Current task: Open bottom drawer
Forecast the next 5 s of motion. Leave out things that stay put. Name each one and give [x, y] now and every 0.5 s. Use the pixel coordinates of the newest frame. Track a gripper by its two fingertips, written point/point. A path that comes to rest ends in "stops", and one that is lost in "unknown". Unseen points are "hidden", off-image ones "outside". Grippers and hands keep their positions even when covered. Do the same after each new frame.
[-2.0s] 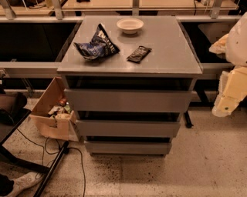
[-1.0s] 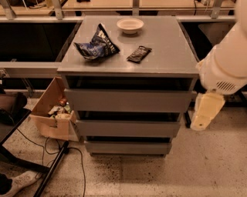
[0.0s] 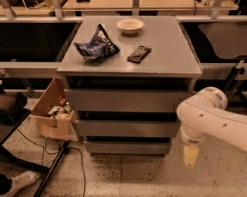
robot gripper: [190, 119]/[189, 166] [186, 123]/[186, 168] [180, 126]/[180, 168] [173, 130]/[172, 168] [165, 134]/[164, 169] [164, 138]/[164, 172] [160, 150]/[162, 182] [155, 150]/[159, 181] [151, 146]/[155, 176] [149, 144]/[153, 170] [147, 141]/[151, 164]

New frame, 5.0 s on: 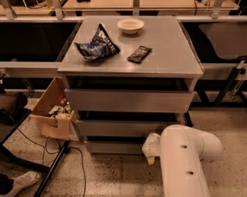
grey drawer: [128, 146] [128, 147] [128, 148] [128, 149] [128, 149] [128, 150] [128, 151] [128, 152] [128, 154] stops
robot gripper: [147, 141]/[151, 164] [146, 143]/[149, 158] [146, 145]/[148, 152] [146, 146]/[148, 152] [146, 147]/[148, 153] [148, 149]/[150, 155] [149, 151]/[151, 156] [151, 153]/[153, 159] [153, 156]/[155, 161] [155, 157]/[156, 163] [156, 158]/[157, 164]

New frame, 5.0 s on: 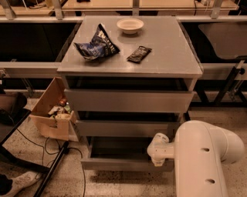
grey drawer: [128, 155] [128, 155] [128, 155] [128, 155] [128, 157] [128, 161] [128, 164] [128, 164] [128, 165] stops
robot gripper: [156, 158]/[157, 164] [156, 157]/[158, 168] [156, 155]/[160, 177] [157, 157]/[160, 183] [159, 162]/[161, 190] [160, 172]/[162, 183] [161, 178]/[162, 185] [161, 179]/[163, 186] [162, 180]/[164, 188] [163, 183]/[164, 190] [163, 184]/[164, 191]

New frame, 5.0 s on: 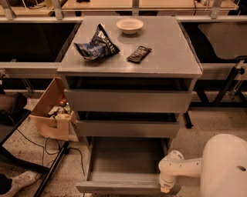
grey drawer: [128, 167] [128, 168] [128, 168] [128, 169] [128, 170] [128, 171] stops
robot gripper: [163, 184]/[164, 191] [164, 186]/[165, 194] [164, 188]/[166, 195] [163, 189]/[165, 195] [162, 191]/[163, 195] [161, 192]/[162, 195] [161, 193]/[162, 195] [161, 193]/[162, 195] [160, 194]/[162, 195] [162, 189]/[164, 195] [164, 184]/[166, 195]

